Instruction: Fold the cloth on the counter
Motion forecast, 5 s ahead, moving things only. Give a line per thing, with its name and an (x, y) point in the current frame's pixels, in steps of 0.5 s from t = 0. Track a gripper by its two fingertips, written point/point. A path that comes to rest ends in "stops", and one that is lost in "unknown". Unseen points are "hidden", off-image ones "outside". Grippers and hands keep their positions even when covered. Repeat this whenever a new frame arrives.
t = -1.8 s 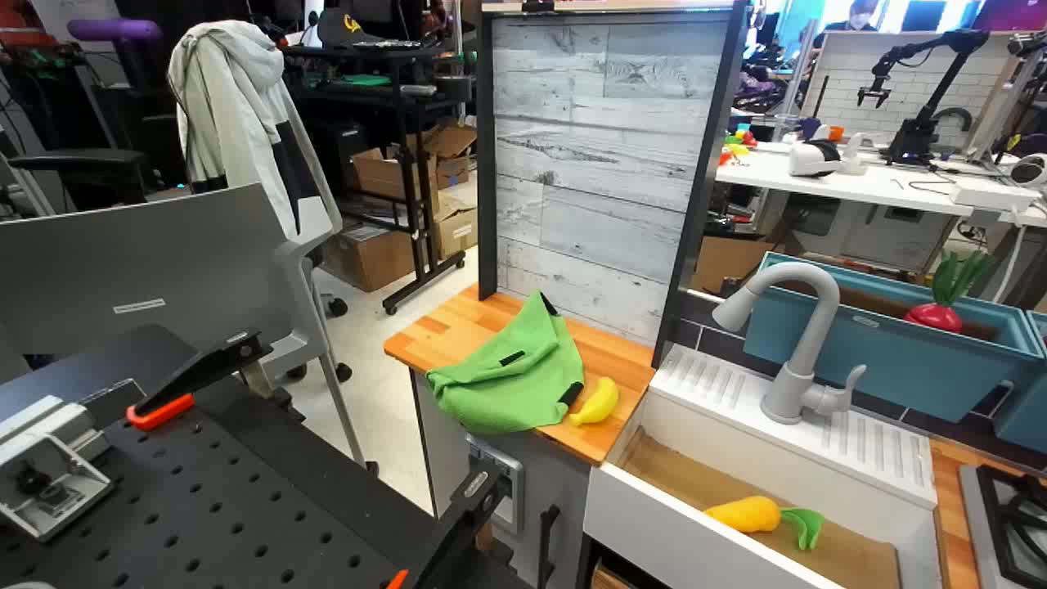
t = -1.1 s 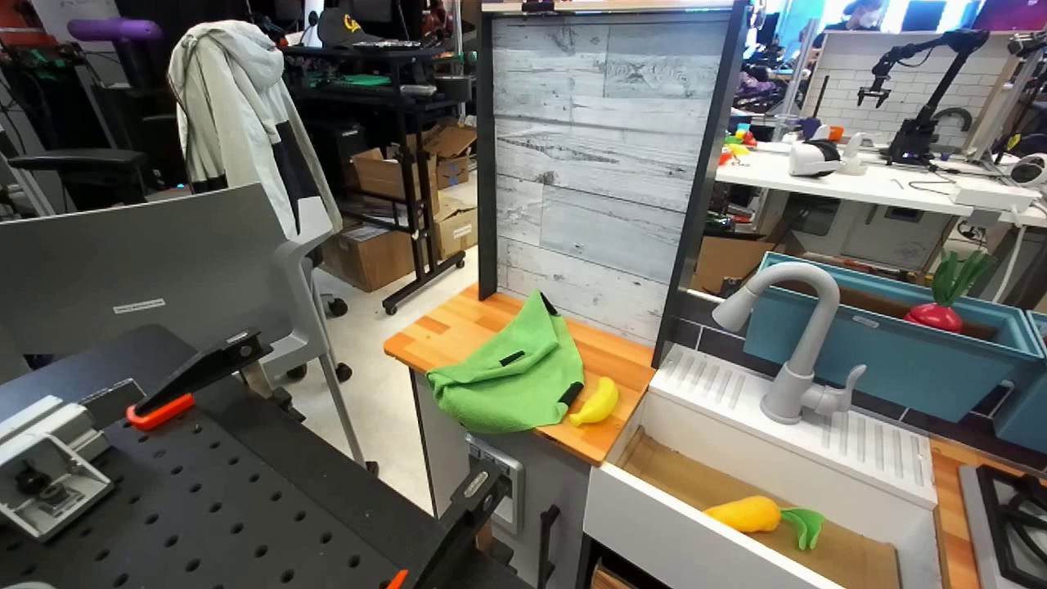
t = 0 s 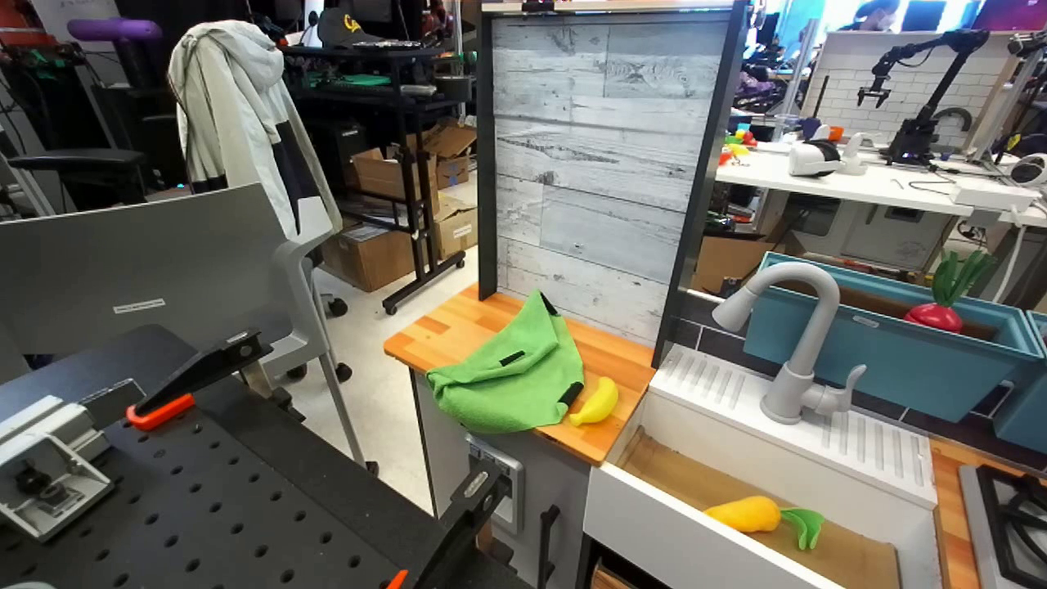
gripper: outside outside outside outside outside (617, 107)/(533, 77) (613, 227)/(549, 196) (610, 323)/(556, 291) (606, 377)/(555, 345) (591, 386)/(541, 358) (595, 371)/(546, 343)

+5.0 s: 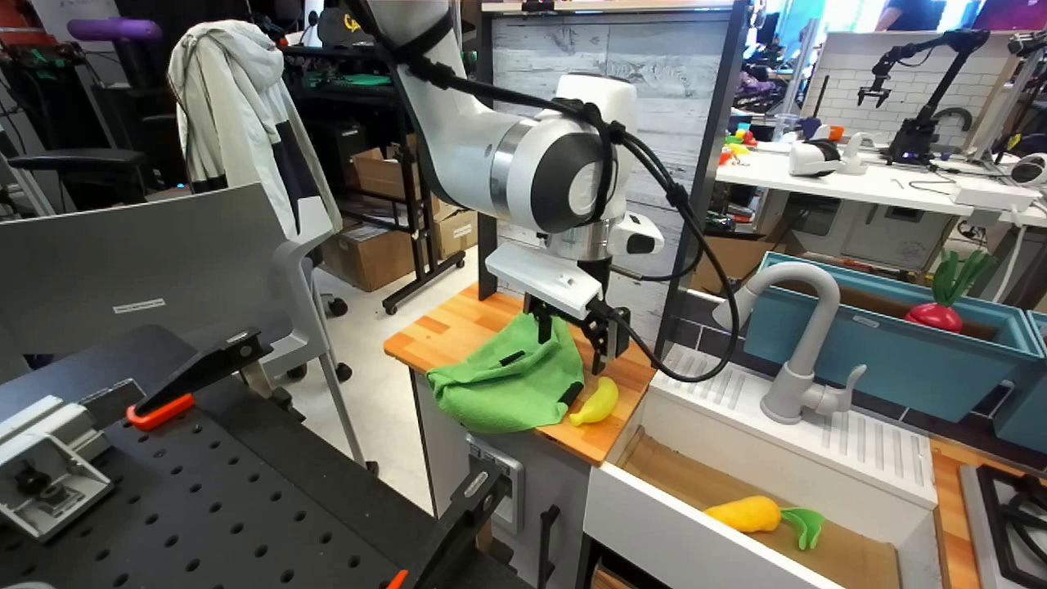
green cloth: (514, 373) (514, 373) (513, 374) (513, 376) (519, 385) (522, 389) (517, 380) (511, 371) (505, 367) (499, 362) (494, 362)
gripper: (595, 371)/(546, 343) (595, 382)/(546, 354) (586, 397)/(537, 369) (577, 404)/(530, 377) (573, 403)/(550, 389) (568, 397)/(562, 393) (559, 371)/(553, 368) (541, 332)/(534, 330) (518, 320)/(512, 318) (509, 326)/(503, 324) (503, 345)/(498, 343)

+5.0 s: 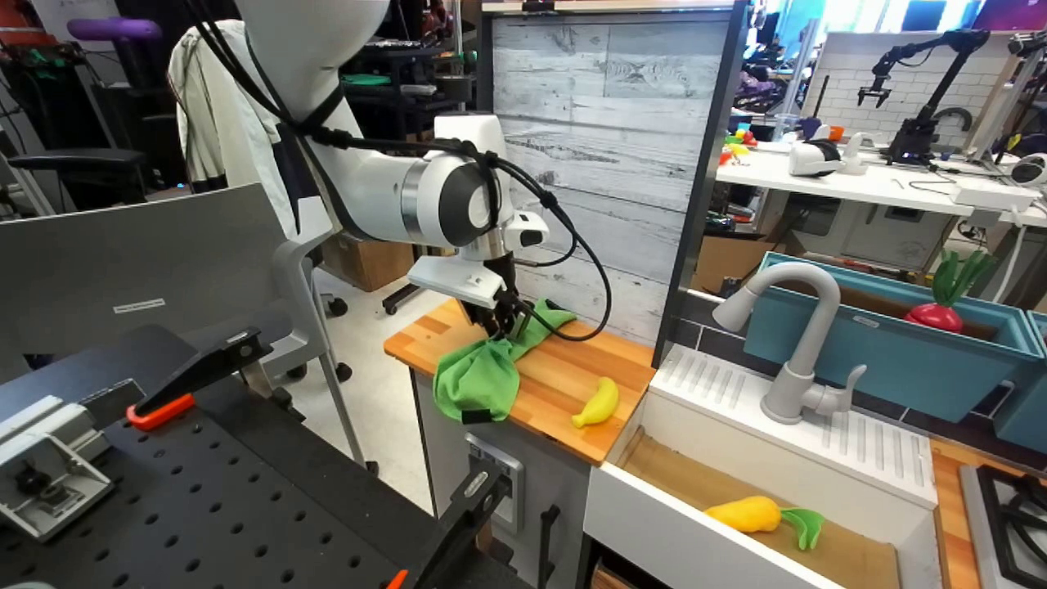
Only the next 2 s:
gripper: (503, 345)/(498, 343) (512, 343)/(492, 336) (524, 343)/(481, 329) (525, 341)/(482, 327) (524, 327)/(479, 312)

